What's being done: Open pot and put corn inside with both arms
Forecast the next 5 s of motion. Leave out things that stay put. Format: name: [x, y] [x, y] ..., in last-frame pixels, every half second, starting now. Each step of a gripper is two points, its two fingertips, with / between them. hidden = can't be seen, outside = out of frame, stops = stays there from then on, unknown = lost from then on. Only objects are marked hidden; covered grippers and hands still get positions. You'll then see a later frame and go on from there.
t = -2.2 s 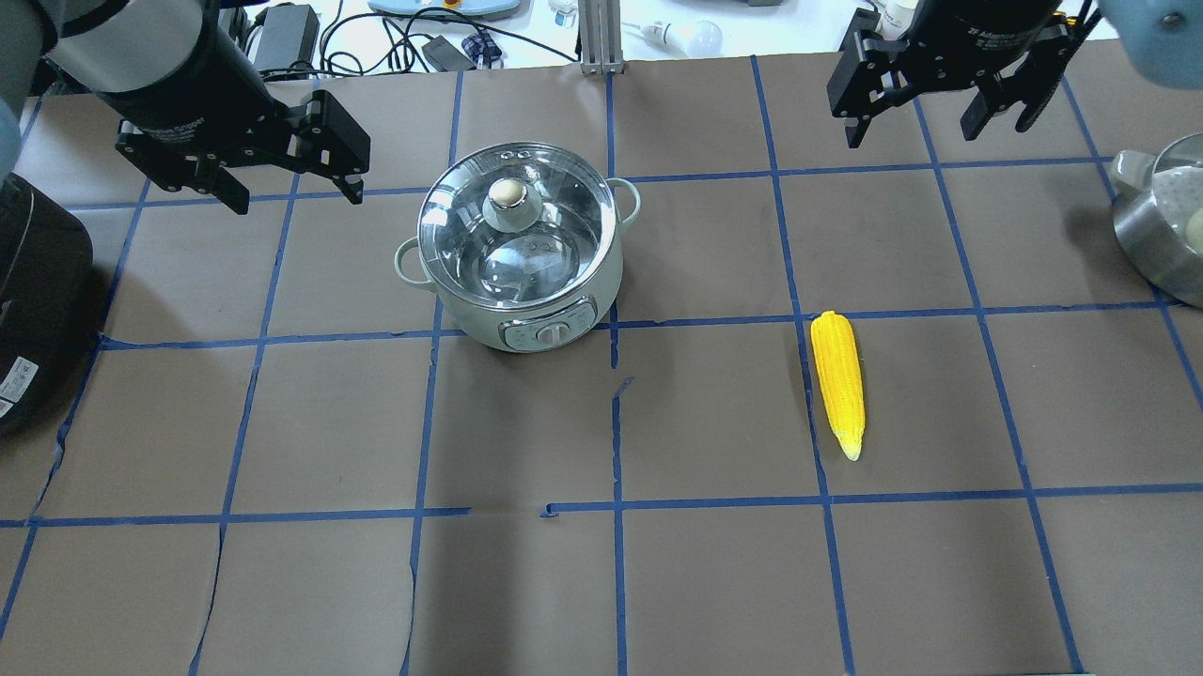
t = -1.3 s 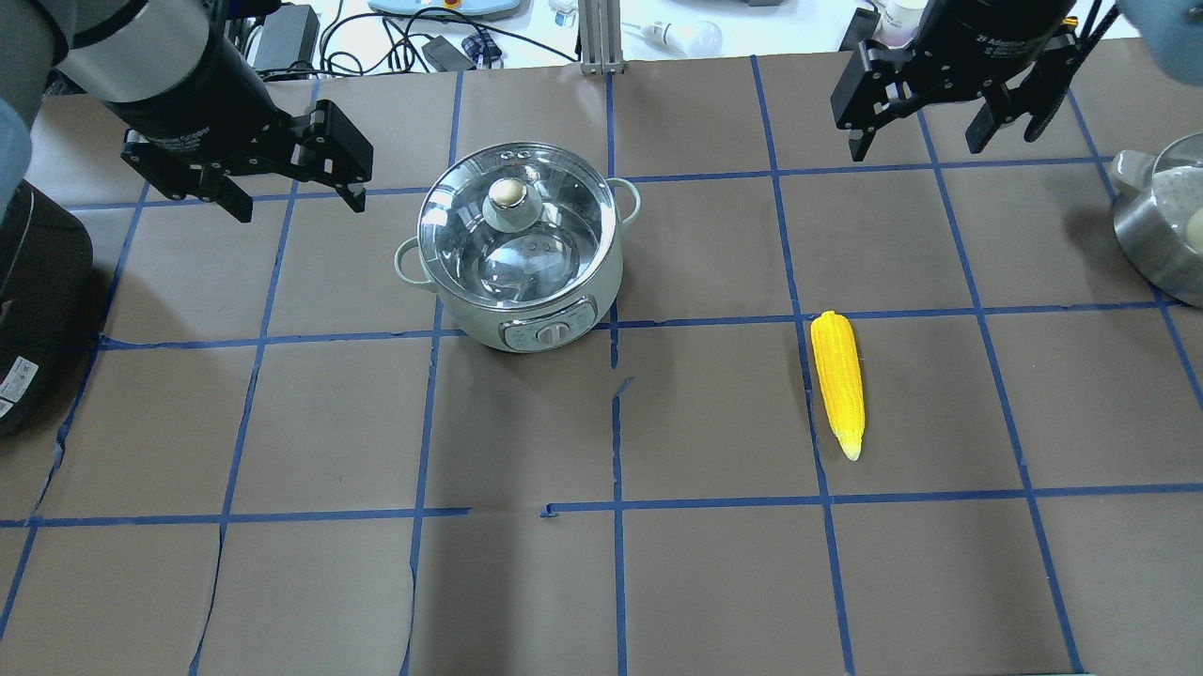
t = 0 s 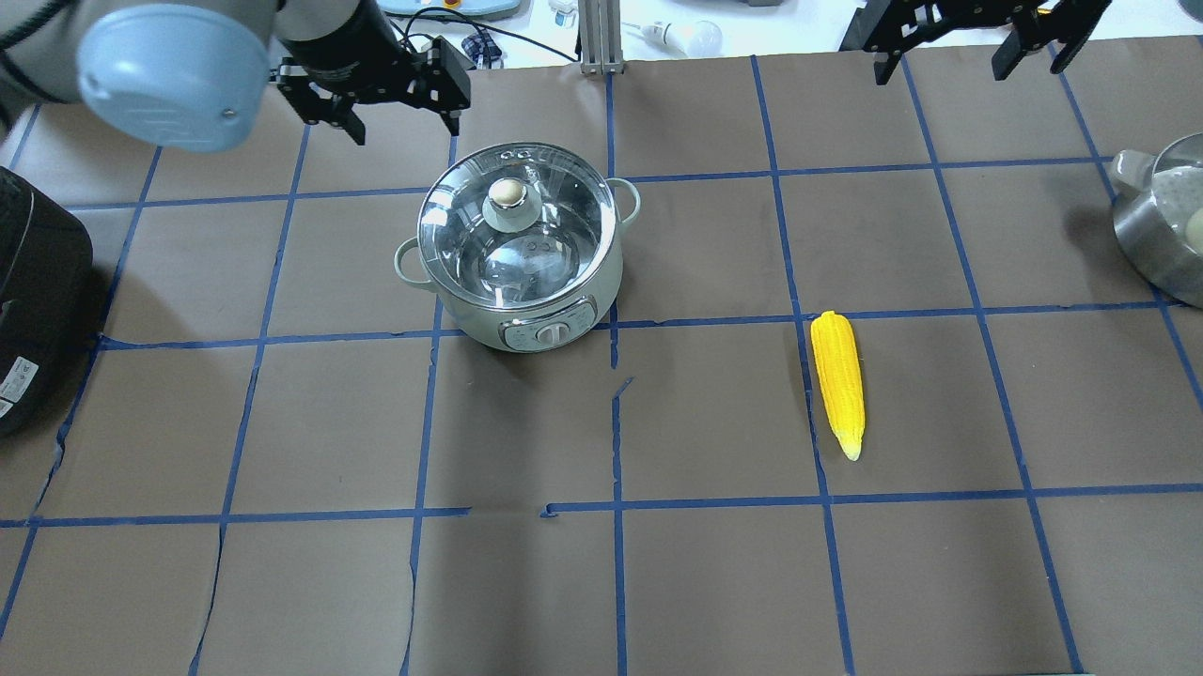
glass pot lid: [517, 225] [517, 225] [517, 225] [515, 224] [508, 215] [500, 207] [412, 235] [319, 265] [242, 295] [250, 318] [254, 323]
robot's left gripper: [367, 138]/[453, 129] [457, 163]/[534, 158] [473, 193]/[545, 191] [477, 202]/[544, 200] [493, 203]/[532, 202] [475, 183]/[515, 181] [327, 169]/[370, 168] [222, 221]/[260, 222] [212, 280]/[245, 282] [224, 302]/[255, 304] [226, 307]/[258, 308]
robot's right gripper: [883, 76]/[992, 72] [882, 102]/[989, 98] [865, 127]/[966, 124] [859, 132]/[958, 129] [857, 134]/[955, 131] [851, 134]/[950, 131] [834, 144]/[931, 140] [829, 151]/[925, 146] [808, 201]/[896, 197] [793, 309]/[869, 306] [802, 352]/[871, 346]

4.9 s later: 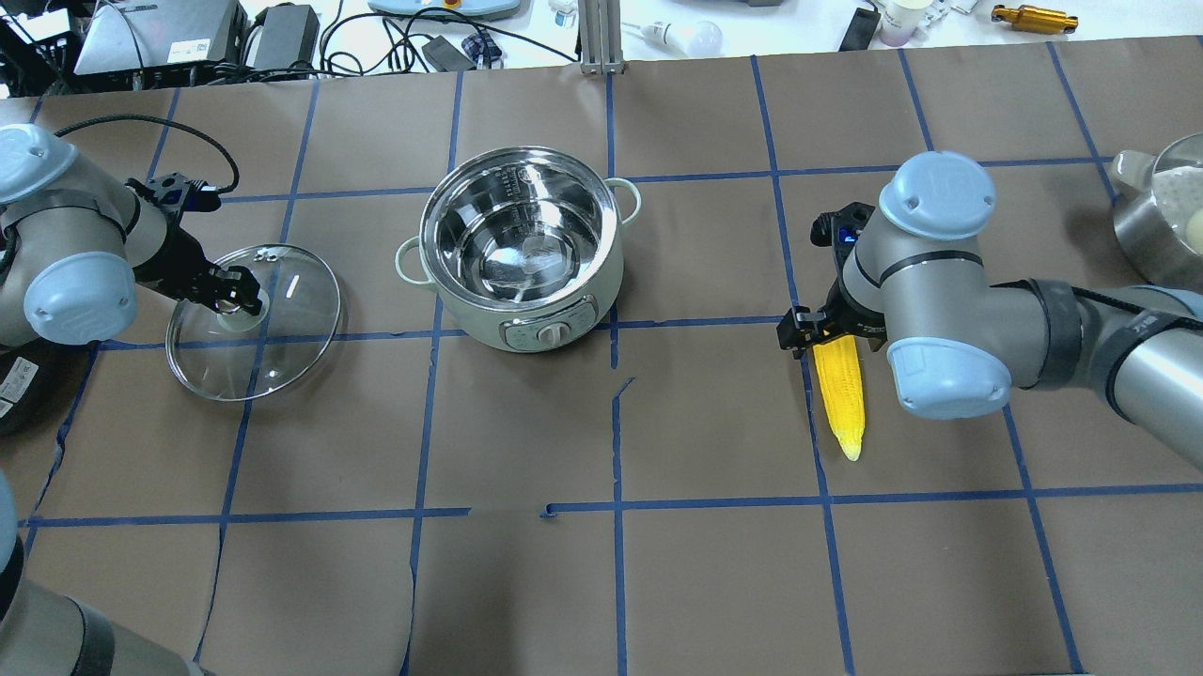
yellow corn cob: [838, 383] [838, 383] [842, 354] [846, 320] [802, 228] [691, 187] [565, 206] [522, 232] [524, 239] stops
robot's left gripper: [226, 306]/[258, 308] [199, 291]/[260, 293] [186, 207]/[261, 210] [195, 158]/[289, 159] [243, 159]/[339, 160] [267, 155]/[362, 157] stops
robot's right gripper: [799, 348]/[869, 342] [802, 371]/[865, 366] [816, 374]/[847, 371] [827, 320]/[860, 318] [814, 210]/[848, 211] [676, 157]/[704, 160] [542, 184]/[567, 189] [512, 208]/[537, 213] [502, 208]/[553, 217] [554, 182]/[628, 192] [724, 134]/[810, 136]

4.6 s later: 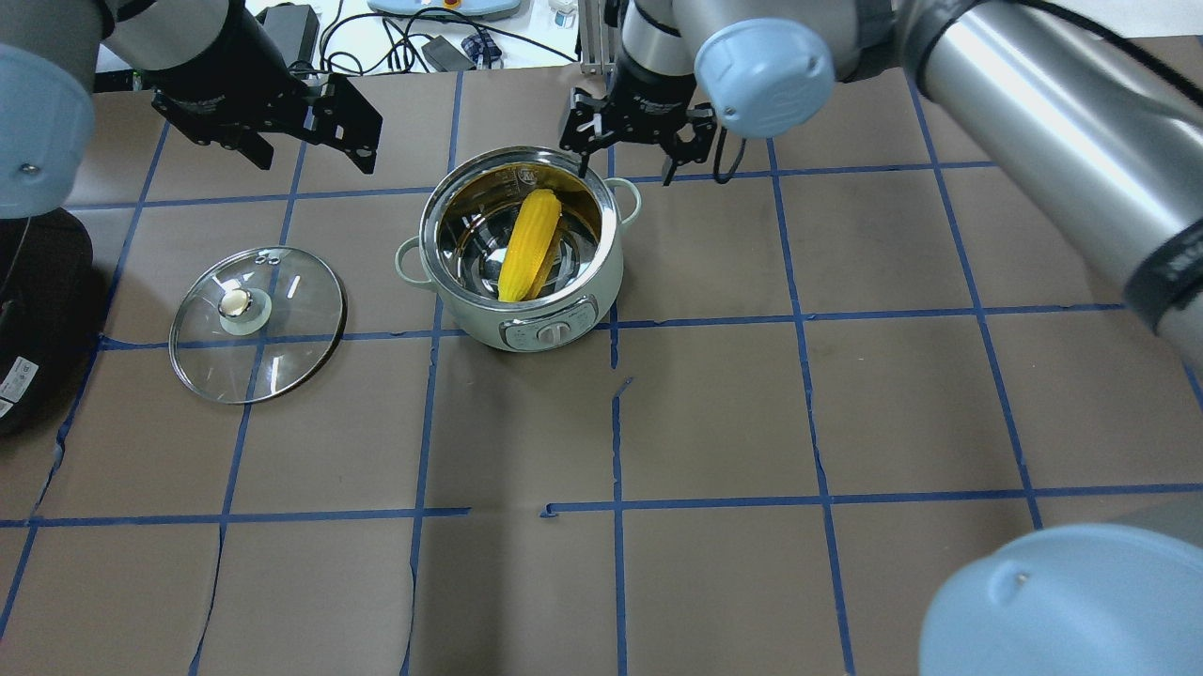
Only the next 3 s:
robot's right gripper: [591, 169]/[667, 177] [754, 132]/[842, 132] [798, 159]/[895, 157] [798, 165]/[896, 163] [801, 165]/[899, 160] [805, 158]/[903, 152] [819, 155]/[921, 146]

